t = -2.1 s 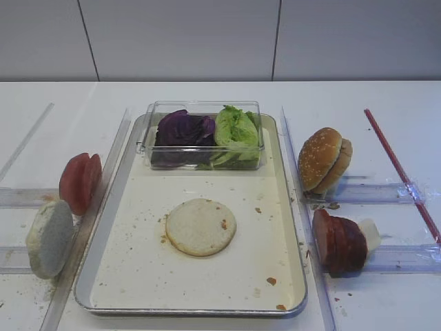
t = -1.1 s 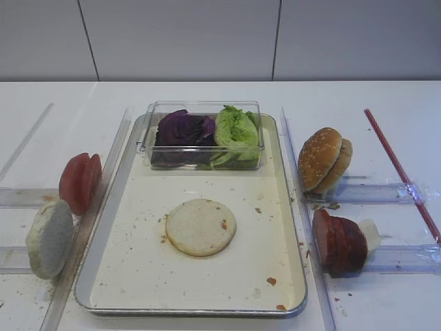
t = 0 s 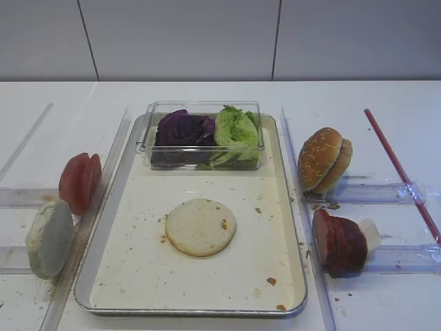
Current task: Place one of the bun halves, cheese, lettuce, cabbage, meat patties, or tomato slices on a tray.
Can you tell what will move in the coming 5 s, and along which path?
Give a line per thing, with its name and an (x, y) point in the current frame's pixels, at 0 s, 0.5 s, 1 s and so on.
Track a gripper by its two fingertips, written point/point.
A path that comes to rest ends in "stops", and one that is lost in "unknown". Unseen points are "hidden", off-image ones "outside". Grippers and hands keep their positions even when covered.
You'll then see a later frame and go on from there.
green lettuce leaf: (236, 132) (236, 132) (236, 132) (236, 132) (236, 133) (237, 133) (239, 133) (240, 134) (240, 136) (238, 135) (236, 123)
robot's right gripper: outside (361, 36)/(405, 30) (254, 67)/(290, 57) (229, 100)/(260, 93) (225, 118)/(251, 109) (216, 128)/(241, 114) (221, 136)/(246, 123) (223, 137)/(247, 123) (225, 142)/(246, 130) (238, 139)/(239, 138) (237, 114)/(237, 114)

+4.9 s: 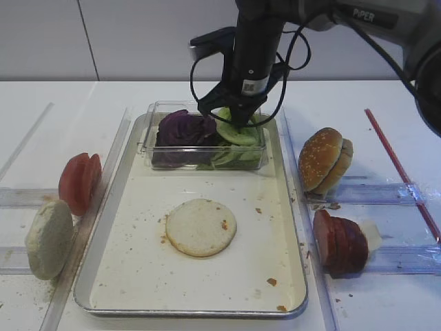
green lettuce leaf: (238, 128) (231, 105) (223, 98) (200, 131) (211, 197) (204, 207) (202, 223) (201, 232) (204, 228) (205, 224) (205, 224)
robot's right gripper: (239, 124)/(239, 124) (230, 97)/(231, 97) (223, 78)/(223, 78) (198, 117)/(198, 116) (208, 180)/(209, 179) (201, 189)/(202, 188) (198, 207)/(199, 207) (197, 217)/(198, 217) (183, 224)/(209, 209) (168, 190)/(197, 175) (142, 143)/(174, 134)

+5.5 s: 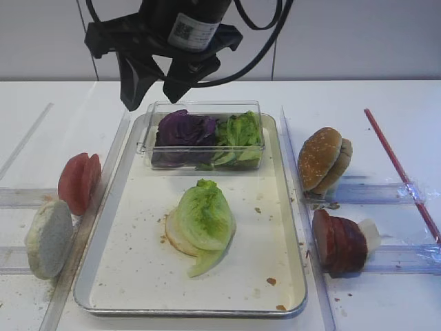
robot's right gripper: (132, 104)/(164, 99) (191, 81)/(220, 76) (300, 35)/(328, 35) (402, 35)/(431, 37) outside outside outside outside stops

